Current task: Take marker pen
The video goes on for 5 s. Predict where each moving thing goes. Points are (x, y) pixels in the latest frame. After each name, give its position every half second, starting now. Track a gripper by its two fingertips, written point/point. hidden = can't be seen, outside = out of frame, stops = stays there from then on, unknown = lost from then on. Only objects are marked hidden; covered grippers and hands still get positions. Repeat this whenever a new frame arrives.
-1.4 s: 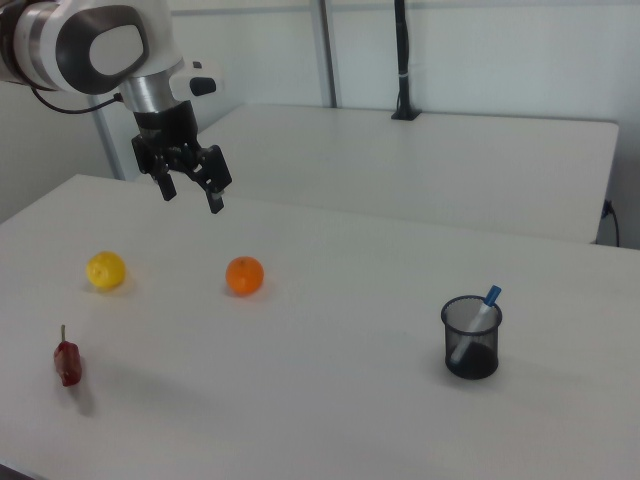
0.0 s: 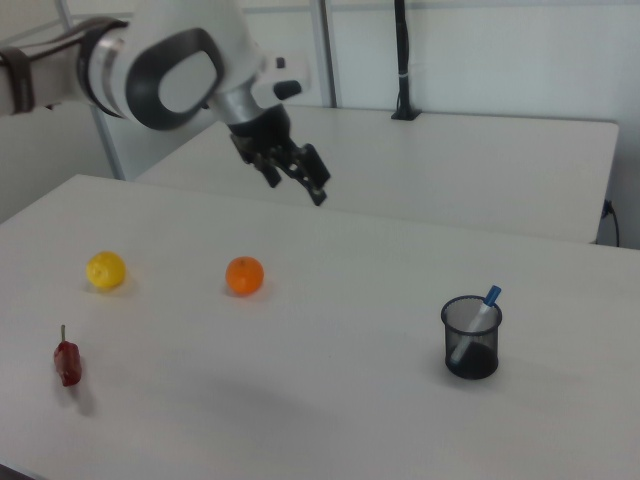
blue and white marker pen: (476, 325) (476, 325) (476, 325) (476, 325) (476, 325) (479, 322) (483, 319) (487, 316) (484, 250) (400, 236) (299, 233)
gripper: (321, 202)/(280, 187) (401, 236)/(361, 219) (461, 268)/(420, 249) (495, 300)/(456, 279) (507, 310)/(474, 292) (506, 308)/(490, 298) (502, 304)/(495, 300) (504, 295)/(497, 291) (506, 219)/(498, 215) (437, 161)/(430, 157) (321, 164)/(314, 160)

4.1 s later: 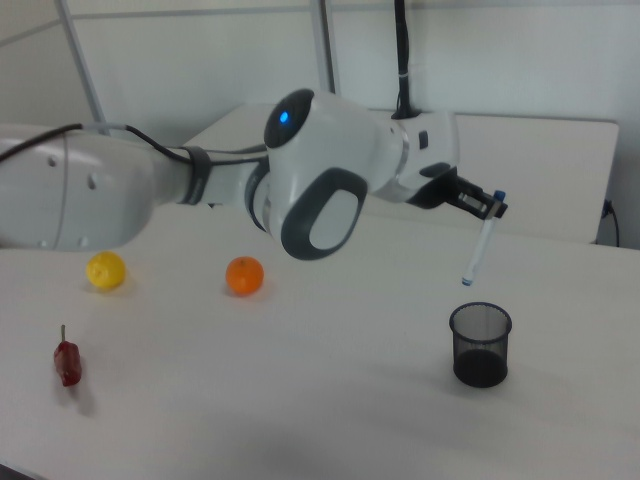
blue and white marker pen: (484, 238) (383, 235) (283, 233) (200, 241) (178, 279) (186, 302) (194, 325) (192, 329) (189, 330) (186, 329) (183, 327)
gripper: (501, 207)/(493, 203) (419, 155)/(412, 151) (304, 171)/(297, 167) (226, 225)/(219, 221) (204, 267)/(197, 264) (213, 298)/(206, 296) (218, 312)/(211, 309) (230, 314)/(201, 305) (234, 312)/(197, 301) (240, 275)/(202, 264) (209, 245)/(168, 230)

